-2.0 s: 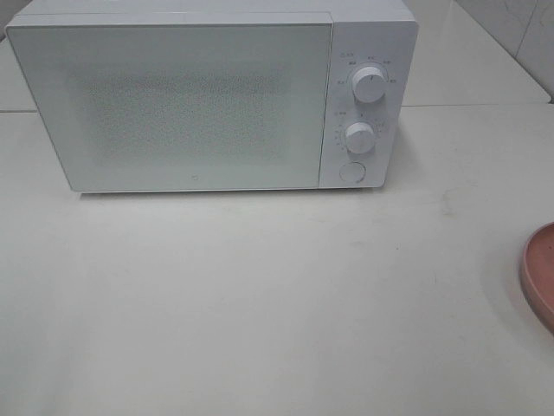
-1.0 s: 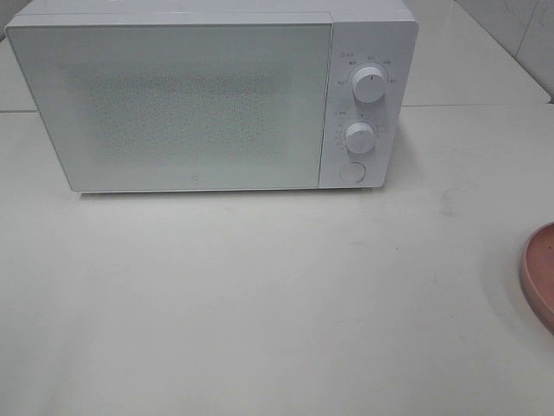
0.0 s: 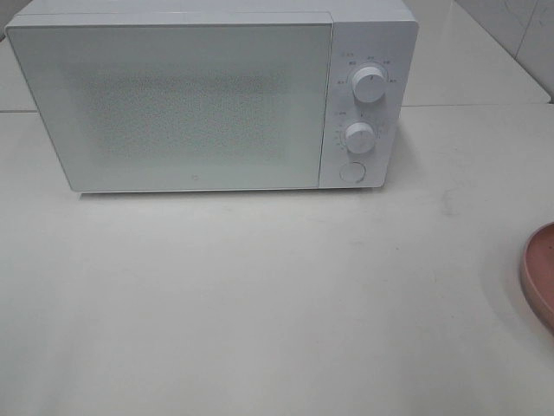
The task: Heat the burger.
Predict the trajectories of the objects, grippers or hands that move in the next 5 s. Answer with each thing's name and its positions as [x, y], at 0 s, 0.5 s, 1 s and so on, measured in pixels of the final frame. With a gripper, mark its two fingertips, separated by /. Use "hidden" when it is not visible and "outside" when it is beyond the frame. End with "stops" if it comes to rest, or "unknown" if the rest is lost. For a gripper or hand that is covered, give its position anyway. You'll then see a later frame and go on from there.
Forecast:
black robot gripper: outside outside [498, 145]/[503, 134] [459, 161]/[465, 154] [420, 178]/[426, 174] [387, 189]/[394, 187] [368, 191]/[373, 190] [366, 188]/[371, 189] [390, 191]/[393, 197] [380, 212]/[382, 218] [370, 203]/[372, 209]

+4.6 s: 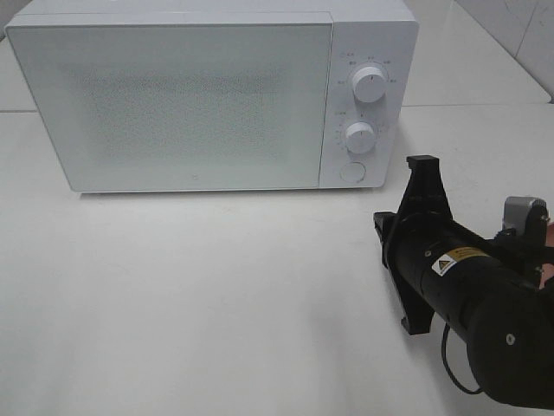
white microwave door: [180, 107] [180, 107] [180, 107] [180, 107] [180, 107] [180, 107] [179, 112] [167, 140] [128, 179] [124, 182] [123, 183]
black robot gripper: [377, 216]/[379, 223] [368, 199]/[370, 205] [359, 183]/[361, 188] [355, 174]/[356, 179] [353, 172]/[354, 177] [351, 171]/[353, 175] [351, 170]/[352, 174] [351, 168]/[352, 172] [351, 168]/[352, 172] [356, 176]/[358, 181] [363, 186]/[365, 191]

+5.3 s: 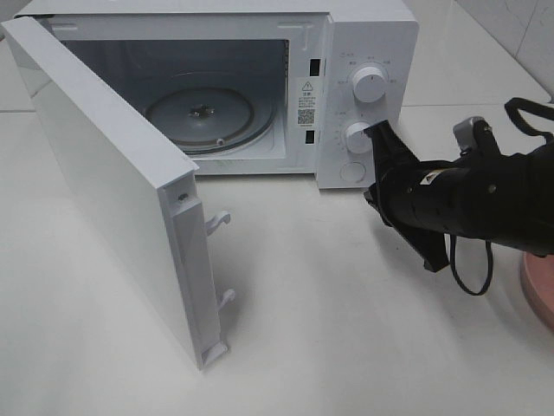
black robot gripper: [367, 192]/[370, 198] [357, 242]/[361, 242] [386, 285]/[392, 281] [452, 285]/[463, 281] [494, 283]/[519, 278] [502, 301]/[537, 290] [502, 324]/[544, 302] [518, 322]/[544, 305] [534, 319]/[545, 309] [540, 312]/[547, 304] [546, 304]/[551, 296]

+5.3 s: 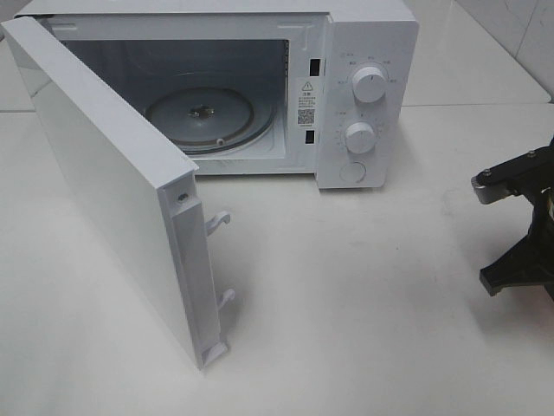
pink plate: hidden hidden hidden hidden [535, 239] [508, 245] [480, 245] [436, 236] [386, 237] [357, 240] [336, 227]
burger: hidden hidden hidden hidden [547, 196] [510, 198] [472, 200] [414, 195] [350, 202] [316, 206] [297, 195]
black robot gripper: [551, 299]/[552, 292] [551, 286]/[552, 279] [549, 278]/[552, 271] [541, 275]/[547, 268] [530, 273]/[537, 266] [513, 270]/[518, 263] [494, 268]/[497, 259] [459, 264]/[462, 255] [419, 264]/[422, 255] [396, 262]/[399, 254] [384, 245]/[387, 237]

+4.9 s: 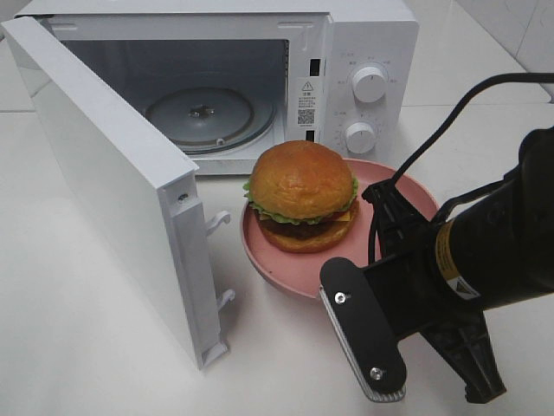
pink plate: [341, 229] [318, 220] [295, 211] [268, 191] [245, 173] [226, 160] [215, 147] [207, 135] [207, 122] [207, 112] [206, 107]
burger: [301, 197] [279, 190] [257, 183] [235, 164] [216, 149] [197, 139] [186, 124] [179, 110] [177, 99] [178, 89] [180, 83]
black robot gripper: [386, 247]/[390, 238] [373, 239]/[377, 230] [361, 231]/[364, 223] [327, 207]/[331, 198] [296, 185]/[300, 176] [272, 170]/[275, 161] [255, 155]/[259, 147] [243, 143]/[246, 134] [234, 131]/[238, 123] [229, 124]/[232, 116] [225, 122]/[228, 113]

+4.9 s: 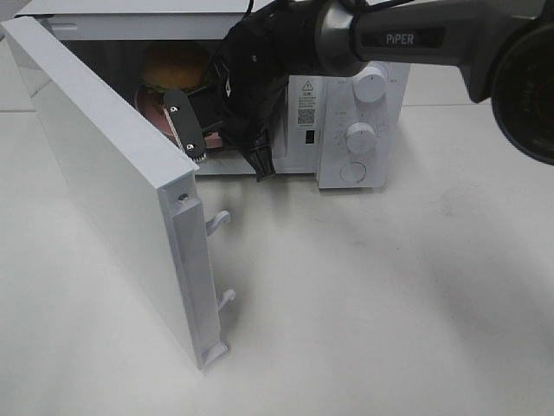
black robot gripper: [225, 121]/[229, 113] [222, 122]/[226, 114] [220, 149]/[222, 109] [225, 159]/[229, 104] [244, 171]/[249, 107] [274, 184]/[282, 115] [314, 200]/[333, 130] [344, 209]/[380, 147] [415, 227]/[469, 169] [511, 256]/[552, 212] outside

